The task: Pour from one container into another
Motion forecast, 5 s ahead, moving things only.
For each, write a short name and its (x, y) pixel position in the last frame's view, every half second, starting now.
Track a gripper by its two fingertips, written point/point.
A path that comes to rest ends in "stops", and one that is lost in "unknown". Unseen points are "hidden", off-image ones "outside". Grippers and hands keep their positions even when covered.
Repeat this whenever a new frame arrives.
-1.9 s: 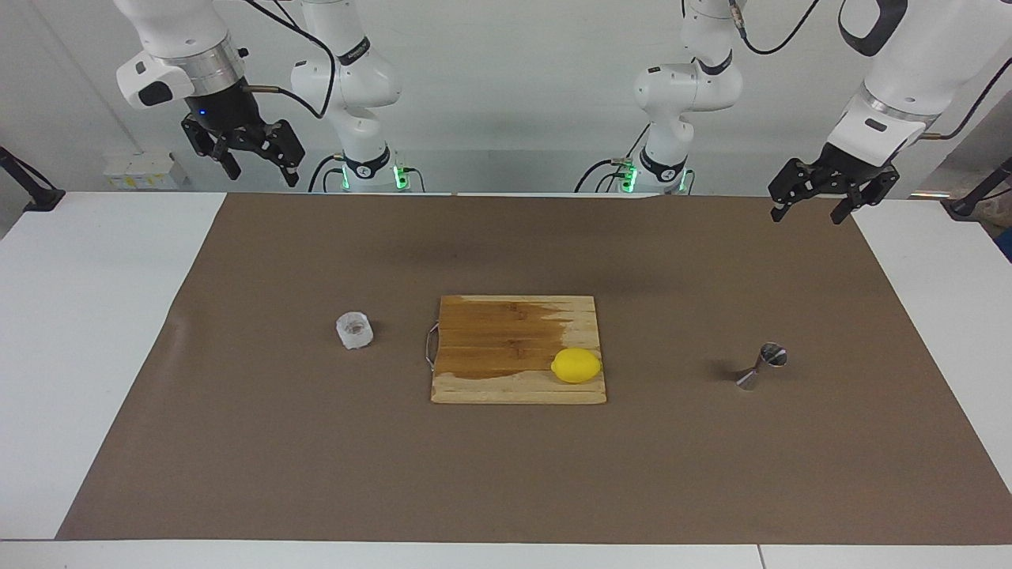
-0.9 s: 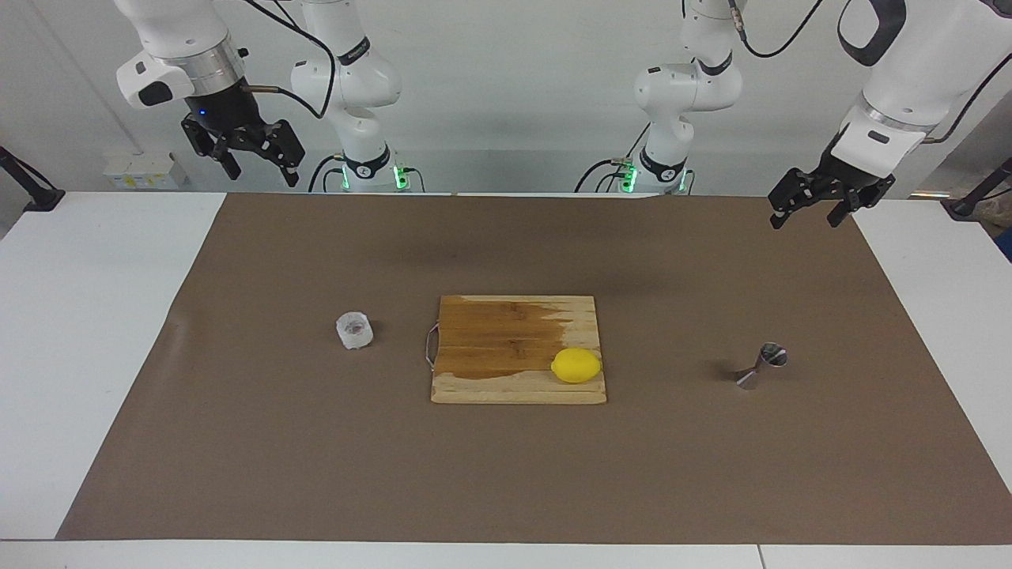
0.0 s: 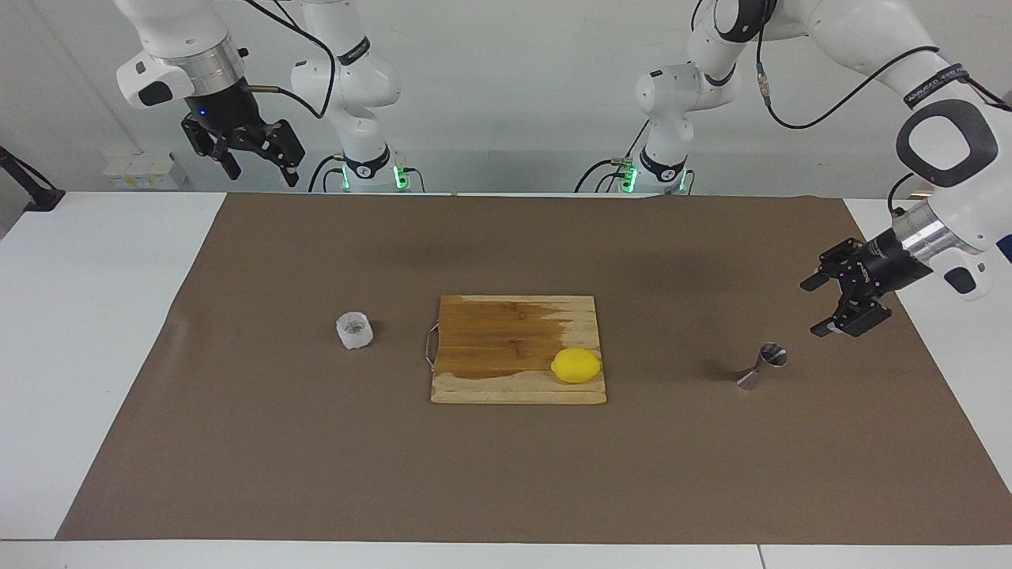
metal jigger: (761, 367) (761, 367) (761, 367) (761, 367) (761, 367) (761, 367) (761, 366) (769, 363) (684, 349) (595, 331) (540, 322)
robot's left gripper: (821, 330)/(810, 289) (833, 367)/(811, 320) (842, 392)/(813, 347) (789, 382)/(762, 342) (778, 379)/(748, 342) (776, 389)/(741, 355) (766, 386)/(748, 370) (773, 378)/(762, 369) (695, 361)/(686, 351) (594, 349)/(584, 340) (535, 330)/(526, 321)

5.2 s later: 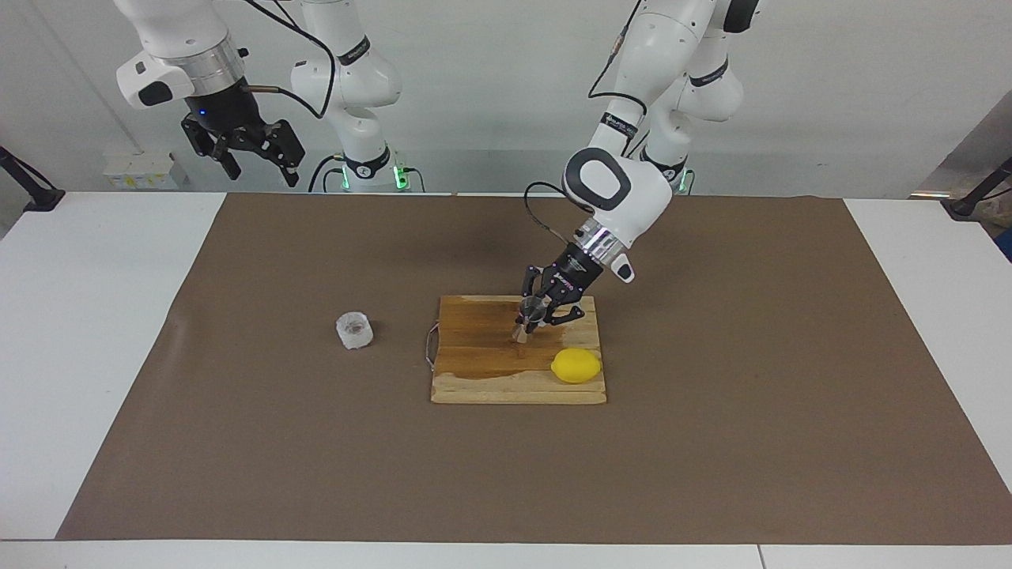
metal jigger: (527, 321) (515, 326) (509, 326) (506, 323) (503, 321) (511, 327) stops
robot's left gripper: (528, 334)/(519, 325) (515, 343)/(508, 334) (503, 337)/(498, 329) (491, 331)/(488, 323) (500, 334)/(497, 326) (510, 342)/(504, 333) (516, 346)/(505, 331) (537, 353)/(508, 322) (533, 332)/(501, 301) (523, 320)/(493, 292) (517, 316)/(499, 295)
robot's right gripper: (239, 175)/(293, 181) (239, 175)/(293, 181) (239, 175)/(293, 181) (239, 175)/(293, 181) (239, 175)/(293, 181) (245, 175)/(300, 180) (247, 171)/(301, 176) (244, 171)/(299, 176) (208, 182)/(266, 179) (175, 212)/(235, 193) (215, 251)/(259, 217)

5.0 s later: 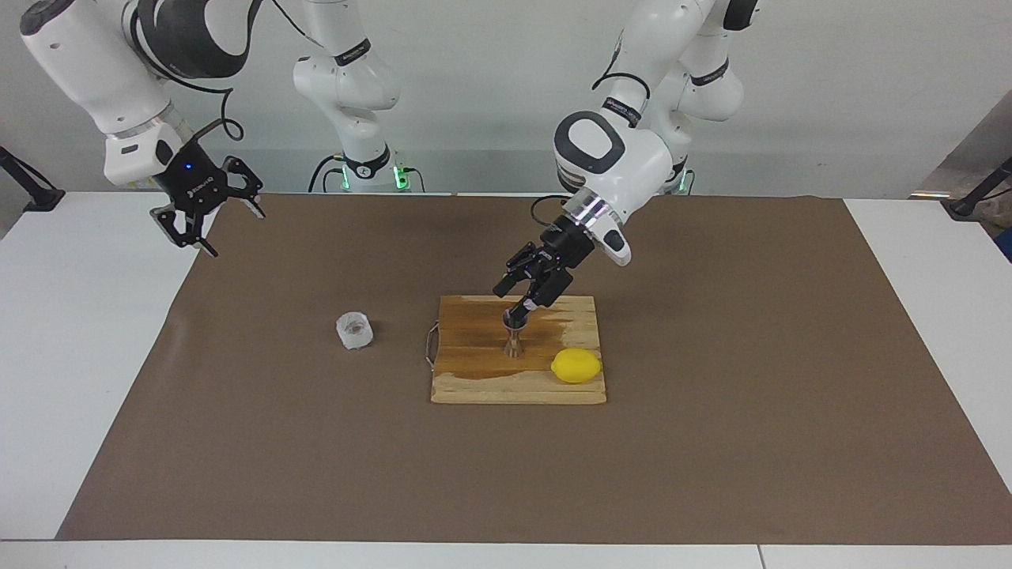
small translucent white cup: (354, 330) (354, 330) (354, 330) (355, 330) (356, 329) (357, 329) (374, 327) (398, 326) (450, 321) (475, 318) (483, 317)
robot's left gripper: (517, 316)/(499, 295) (512, 314)/(517, 301) (586, 315)/(623, 310) (676, 282)/(722, 280) (752, 255)/(802, 256) (783, 234)/(837, 235) stops
robot's right gripper: (216, 252)/(260, 218) (261, 301)/(286, 260) (311, 326)/(328, 286) (348, 336)/(359, 298) (350, 345)/(360, 308) (360, 349)/(368, 315) (367, 350)/(371, 332) (404, 345)/(409, 324) (453, 342)/(458, 321) (478, 339)/(479, 319) (481, 338)/(480, 320)

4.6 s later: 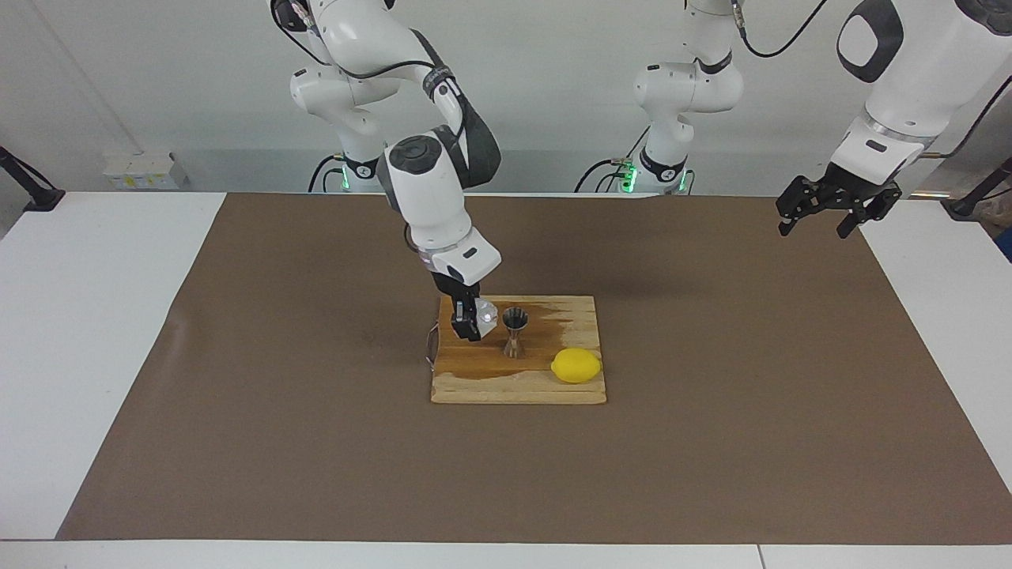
small translucent white cup: (478, 318) (484, 317) (490, 316) (490, 316) (490, 316) (490, 316) (492, 313) (489, 311) (451, 323) (393, 329) (349, 326)
robot's right gripper: (476, 339)/(478, 320) (481, 337)/(481, 320) (493, 333)/(489, 316) (491, 334)/(486, 318) (493, 333)/(488, 317) (493, 333)/(488, 317) (492, 331)/(487, 315) (502, 325)/(500, 308) (453, 349)/(456, 329) (392, 350)/(397, 330) (358, 343)/(365, 324)

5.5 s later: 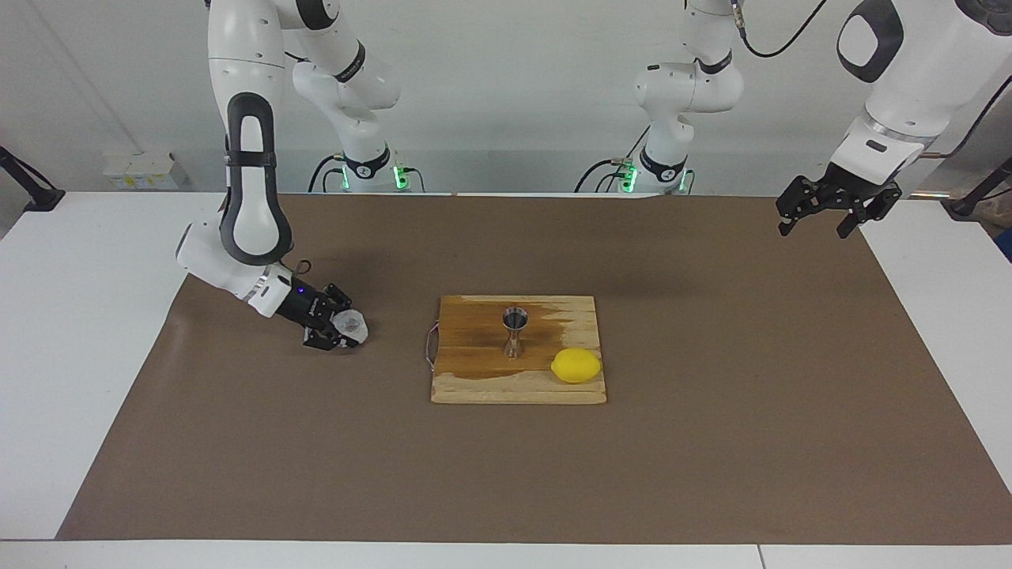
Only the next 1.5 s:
robot's right gripper: (359, 344)/(364, 327) (348, 349)/(360, 313) (340, 329)/(361, 290) (313, 313)/(349, 284)

